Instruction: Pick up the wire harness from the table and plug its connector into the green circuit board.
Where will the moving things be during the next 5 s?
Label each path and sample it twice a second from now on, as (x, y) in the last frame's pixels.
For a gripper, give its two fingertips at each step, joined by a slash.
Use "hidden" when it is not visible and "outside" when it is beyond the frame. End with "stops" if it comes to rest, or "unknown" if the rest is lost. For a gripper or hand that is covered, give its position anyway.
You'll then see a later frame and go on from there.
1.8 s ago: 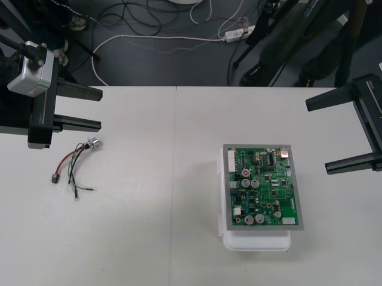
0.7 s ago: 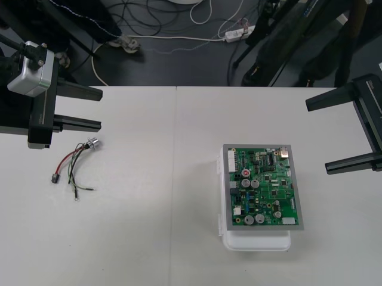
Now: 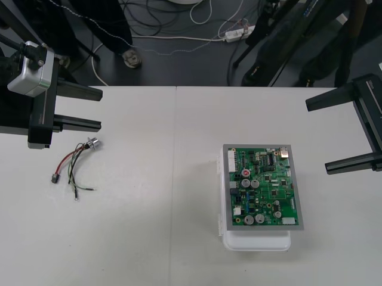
robot's left gripper: (98, 127)/(99, 103) (98, 127)/(99, 103) (98, 127)/(99, 103) (98, 127)/(99, 103) (96, 133)/(97, 111) (66, 113)/(65, 93) (71, 104)/(75, 86) (60, 107)/(72, 97) (63, 105)/(78, 104) (70, 118)/(83, 125) (76, 127)/(87, 136)
robot's right gripper: (324, 162)/(307, 107) (324, 162)/(307, 107) (324, 162)/(307, 107) (324, 162)/(307, 107) (324, 162)/(307, 107) (321, 171)/(305, 119) (372, 172)/(349, 112) outside/(380, 108) outside outside outside

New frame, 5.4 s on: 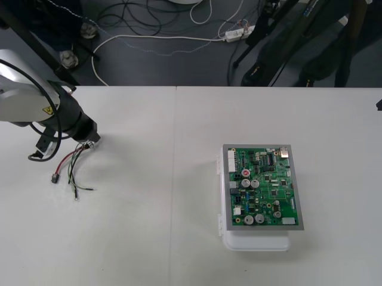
wire harness: (75, 164) (75, 164) (75, 164) (75, 164) (75, 164) (75, 164) (72, 162) (73, 156) (74, 149) (76, 142) (91, 132)
robot's left gripper: (72, 124)/(92, 141) (67, 126)/(88, 143) (72, 138)/(93, 153) (77, 136)/(98, 150) (78, 135)/(99, 150) (78, 138)/(98, 152) (83, 145)/(92, 151) (84, 146)/(91, 151) (80, 137)/(87, 141) (82, 123)/(90, 126) (84, 112)/(92, 112)

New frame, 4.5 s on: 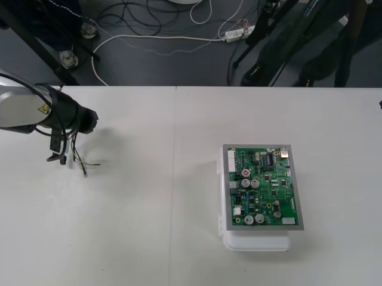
wire harness: (76, 142) (91, 132) (109, 122) (120, 106) (122, 94) (131, 97) (134, 88) (143, 91) (164, 101) (189, 106) (215, 111)
robot's left gripper: (82, 123)/(90, 126) (84, 112)/(92, 112) (96, 103)/(103, 98) (107, 93)/(110, 81) (103, 78)/(105, 65) (112, 96)/(116, 81) (112, 114)/(117, 99) (118, 118)/(124, 103) (127, 141)/(135, 126) (127, 145)/(134, 132) (177, 169)/(184, 159)
robot's right gripper: outside outside outside outside/(379, 96) outside/(376, 99) outside/(375, 99) outside/(370, 102) outside/(363, 107) outside/(370, 103) outside/(372, 96) outside/(370, 52)

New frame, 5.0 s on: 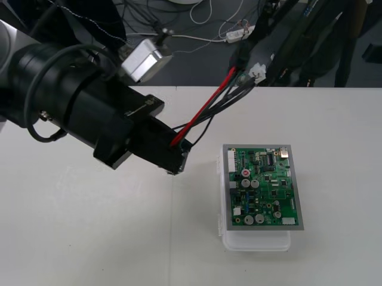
wire harness: (215, 111) (242, 134) (264, 155) (266, 166) (272, 182) (278, 190) stops
robot's left gripper: (177, 169)/(184, 159) (214, 204)/(219, 194) (218, 214)/(223, 206) (215, 225)/(220, 218) (231, 247)/(236, 242) (231, 252)/(237, 247) stops
robot's right gripper: outside/(370, 52) outside/(377, 4) outside (362, 37)/outside (319, 85)/(279, 31) (344, 86)/(296, 31) (352, 118)/(297, 58) (355, 137)/(294, 70) (346, 149)/(283, 84) (339, 145)/(288, 92) (321, 135)/(299, 112)

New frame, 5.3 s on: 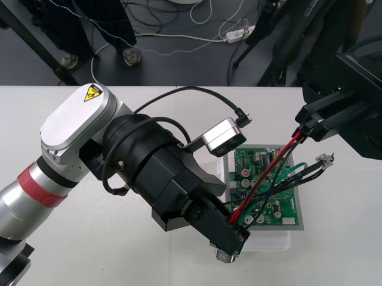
wire harness: (272, 187) (270, 187) (263, 177) (262, 163) (259, 162) (257, 162) (252, 154) (244, 134) (236, 115) (232, 118) (235, 127)
robot's left gripper: (231, 252)/(237, 247) (231, 252)/(237, 247) (229, 250)/(239, 241) (219, 232)/(237, 209) (186, 195)/(206, 169) (162, 170)/(180, 136) (188, 164)/(190, 123) (223, 145)/(214, 101) (239, 137)/(228, 90) (238, 134)/(229, 65) (229, 126)/(225, 61)
robot's right gripper: (313, 126)/(306, 119) (312, 124)/(306, 118) (312, 124)/(306, 118) (312, 123)/(306, 117) (308, 126)/(303, 121) (315, 150)/(309, 144) (294, 115)/(291, 109) (273, 93)/(271, 87) (262, 76)/(262, 70) (266, 102)/(265, 96) (268, 100)/(267, 94)

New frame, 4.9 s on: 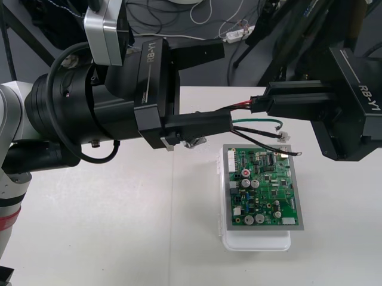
wire harness: (235, 126) (236, 128) (238, 129) (238, 133) (239, 131) (238, 128) (238, 129) (238, 130) (236, 130) (209, 127) (177, 138)
robot's left gripper: (227, 123)/(222, 58) (242, 146)/(240, 80) (245, 147)/(243, 82) (246, 135)/(245, 87) (249, 131)/(248, 86) (249, 111)/(248, 102) (248, 111)/(248, 103) (248, 111)/(248, 102) (247, 111)/(247, 103) (216, 104)/(216, 97) (167, 122)/(168, 115)
robot's right gripper: (269, 100)/(267, 94) (264, 100)/(263, 94) (265, 100)/(264, 93) (265, 99)/(264, 93) (264, 99)/(263, 93) (261, 99)/(260, 92) (262, 99)/(261, 92) (264, 114)/(258, 79) (270, 135)/(258, 66) (287, 165)/(266, 98) (293, 161)/(272, 96)

